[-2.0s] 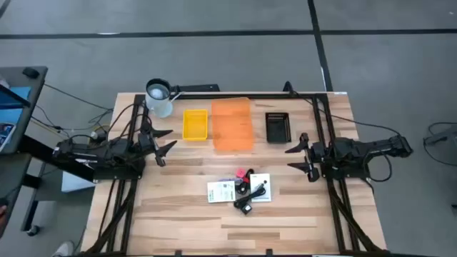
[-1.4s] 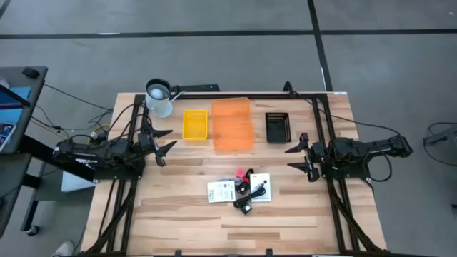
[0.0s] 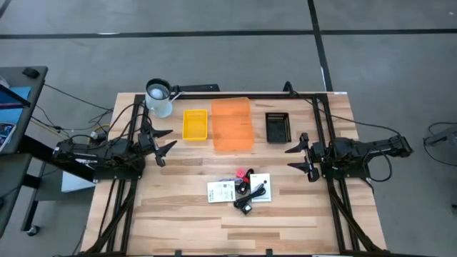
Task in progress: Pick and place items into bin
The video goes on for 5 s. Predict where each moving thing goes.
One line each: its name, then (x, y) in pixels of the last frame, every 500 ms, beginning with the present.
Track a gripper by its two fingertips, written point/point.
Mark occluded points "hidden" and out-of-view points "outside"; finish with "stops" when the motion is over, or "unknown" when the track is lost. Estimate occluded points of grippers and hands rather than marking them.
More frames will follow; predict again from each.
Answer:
robot's right gripper: (287, 164)/(285, 153) (287, 164)/(285, 153) (287, 164)/(285, 153) (287, 164)/(285, 153) (289, 161)/(286, 151) (299, 153)/(293, 145) (304, 139)/(296, 136) (328, 128)/(318, 122) (298, 134)/(298, 128) (284, 137)/(284, 132) (280, 157)/(280, 152)

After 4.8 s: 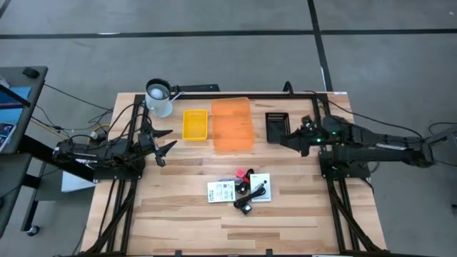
robot's right gripper: (279, 144)/(280, 140) (279, 166)/(279, 162) (276, 171)/(277, 166) (275, 172)/(276, 167) (275, 173)/(276, 167) (273, 172)/(273, 166) (272, 175)/(272, 169) (270, 176)/(271, 170) stops

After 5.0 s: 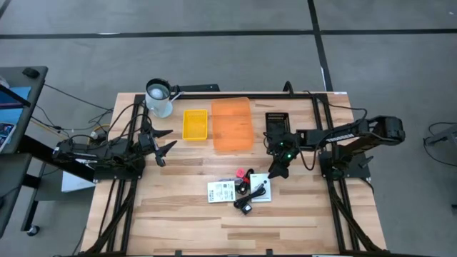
white product box: (261, 188) (261, 188) (261, 188) (261, 188) (261, 188) (261, 188) (261, 188) (260, 188) (260, 185) (259, 183) (260, 179)
robot's right gripper: (268, 178)/(268, 172) (268, 178)/(268, 173) (267, 178)/(267, 173) (265, 184)/(265, 179) (264, 182)/(265, 178) (264, 181)/(265, 180) (264, 181)/(265, 180) (263, 182)/(263, 180) (263, 180)/(263, 179) (263, 177)/(264, 176) (265, 172)/(265, 172)

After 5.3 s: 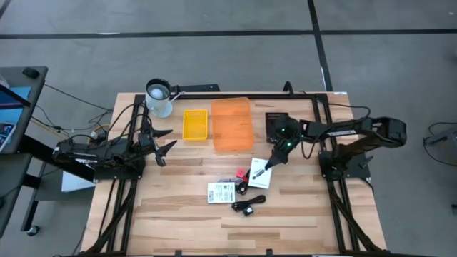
white product box: (260, 173) (258, 159) (253, 126) (266, 99) (283, 104) (284, 116) (283, 119) (281, 125) (280, 127) stops
robot's right gripper: (266, 167)/(266, 166) (265, 155)/(265, 154) (260, 121)/(260, 120) (275, 96)/(276, 96) (292, 102)/(293, 101) (289, 115)/(290, 113) (287, 117)/(288, 115) (284, 122)/(284, 120) (283, 123)/(283, 121) stops

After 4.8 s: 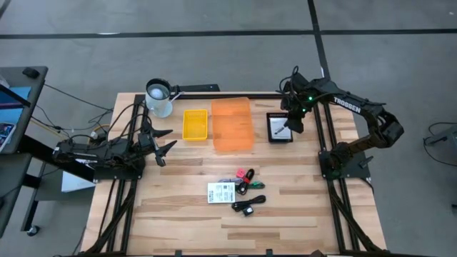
robot's right gripper: (284, 125)/(284, 123) (284, 125)/(284, 123) (283, 126)/(283, 123) (282, 125)/(282, 123) (281, 126)/(282, 121) (278, 123)/(278, 117) (269, 125)/(270, 120) (256, 140)/(255, 134) (255, 143)/(254, 137) (249, 144)/(249, 139) (247, 142)/(247, 137)

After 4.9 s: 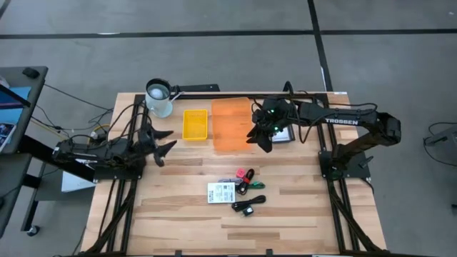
robot's left gripper: (174, 133)/(176, 141) (159, 117)/(158, 122) (162, 116)/(159, 119) (190, 127)/(192, 133) (196, 155)/(199, 161) (197, 166)/(201, 171) (199, 168)/(200, 174) (202, 170)/(201, 177) (205, 169)/(204, 177) (206, 169)/(205, 177) (206, 174)/(206, 181)
robot's right gripper: (247, 142)/(247, 137) (248, 136)/(248, 131) (252, 119)/(253, 114) (256, 116)/(258, 112) (257, 118)/(258, 114) (255, 123)/(256, 118) (257, 131)/(258, 127) stops

